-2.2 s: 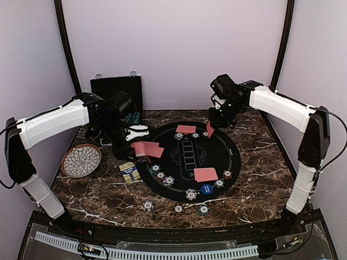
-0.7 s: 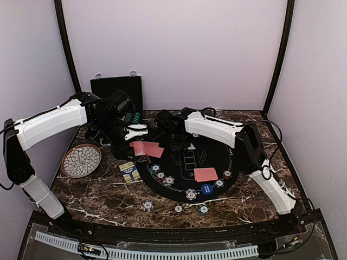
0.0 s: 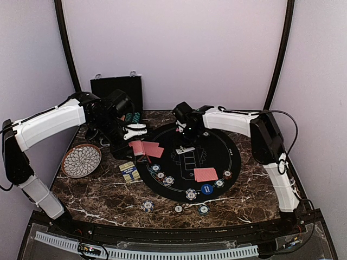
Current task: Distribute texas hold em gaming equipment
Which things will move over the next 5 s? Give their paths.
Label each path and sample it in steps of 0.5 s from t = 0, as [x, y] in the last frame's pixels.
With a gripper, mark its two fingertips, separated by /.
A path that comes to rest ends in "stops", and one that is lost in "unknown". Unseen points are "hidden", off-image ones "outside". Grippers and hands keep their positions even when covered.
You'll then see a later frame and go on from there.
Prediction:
pair of red-backed cards: [205, 174] [205, 174] [205, 174] [207, 177] [208, 179] [209, 180] [212, 184] stops
blue small blind button: [207, 189] [207, 189] [207, 189] [208, 191] [209, 192] [210, 193] [213, 197] [215, 200] stops
teal and white poker chip: [219, 184] [219, 184] [219, 184] [220, 184] [221, 185] [222, 186] [225, 189] [227, 191] stops
right gripper: [182, 145]/[185, 148] [190, 149]/[192, 156] [197, 152]/[199, 164] [198, 152]/[200, 165] [198, 151]/[199, 166] [201, 155]/[202, 169] [206, 160]/[206, 175] [201, 153]/[203, 168] [168, 138]/[178, 148] [146, 140]/[156, 154] [142, 142]/[149, 153]

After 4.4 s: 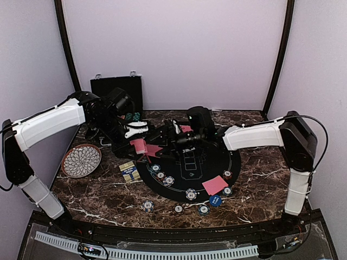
playing card with red pips: hidden hidden [142, 143] [143, 143] [145, 144] [146, 144] [154, 143] [185, 134] hidden [198, 150] [193, 154]
right gripper: [147, 140]/[157, 154] [143, 141]/[150, 154] [139, 142]/[143, 153] [139, 143]/[143, 149] [145, 142]/[149, 145] [149, 142]/[151, 144] [158, 140]/[160, 142] [190, 131]/[192, 132] [197, 137]/[199, 138] [193, 148]/[195, 150] [186, 154]/[189, 156]

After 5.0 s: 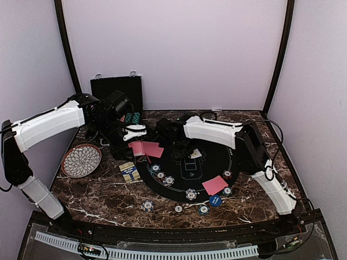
playing card with red pips: hidden hidden hidden hidden hidden hidden hidden hidden [141, 145] [143, 145] [150, 143]
right gripper: [186, 155]/[188, 157] [181, 145]/[184, 149] [176, 134]/[181, 141] [171, 124]/[177, 133] [153, 143]/[165, 154] [142, 144]/[151, 156] [138, 144]/[145, 156] [135, 145]/[138, 157] [136, 143]/[142, 148] [143, 142]/[145, 144] [152, 141]/[154, 143]

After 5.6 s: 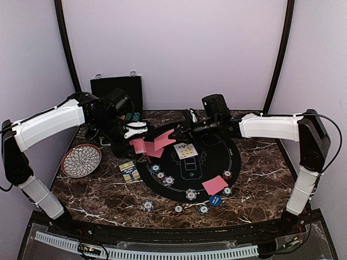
playing card with red pips: [165, 140] [202, 138] hidden hidden [192, 163] stops
right gripper: [169, 136]/[170, 138] [201, 133]/[204, 134] [193, 148]/[195, 149] [189, 156]/[191, 157] [186, 163]/[188, 165] [171, 150]/[184, 156] [156, 140]/[167, 152] [143, 143]/[152, 157] [139, 143]/[145, 157] [136, 143]/[139, 157] [135, 145]/[137, 157]

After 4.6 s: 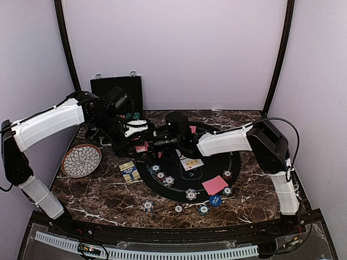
red-backed playing card: hidden hidden hidden [142, 144] [142, 144] [142, 144] [142, 144] [141, 144] [141, 143] [142, 142] [167, 137]
right gripper: [135, 143]/[138, 157] [136, 145]/[137, 157] [136, 145]/[138, 156] [136, 143]/[139, 155] [137, 144]/[140, 154] [145, 136]/[152, 147] [146, 139]/[150, 143] [146, 141]/[148, 142] [146, 142]/[148, 144] [146, 143]/[149, 144] [172, 137]/[174, 139]

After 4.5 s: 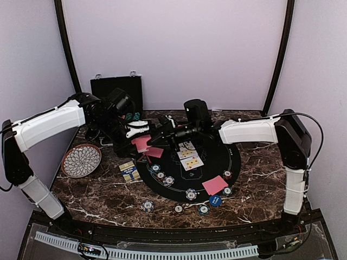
red-backed playing card: [143, 142] [169, 137] [195, 131] [201, 141] [205, 146] [205, 147] [205, 147] hidden hidden hidden hidden
right gripper: [147, 142]/[149, 144] [174, 137]/[176, 138] [201, 131]/[202, 132] [207, 141]/[208, 142] [209, 143]/[211, 146] [206, 135]/[210, 142] [204, 128]/[209, 138] [181, 132]/[188, 143] [157, 138]/[166, 148] [136, 143]/[146, 153] [135, 143]/[142, 154]

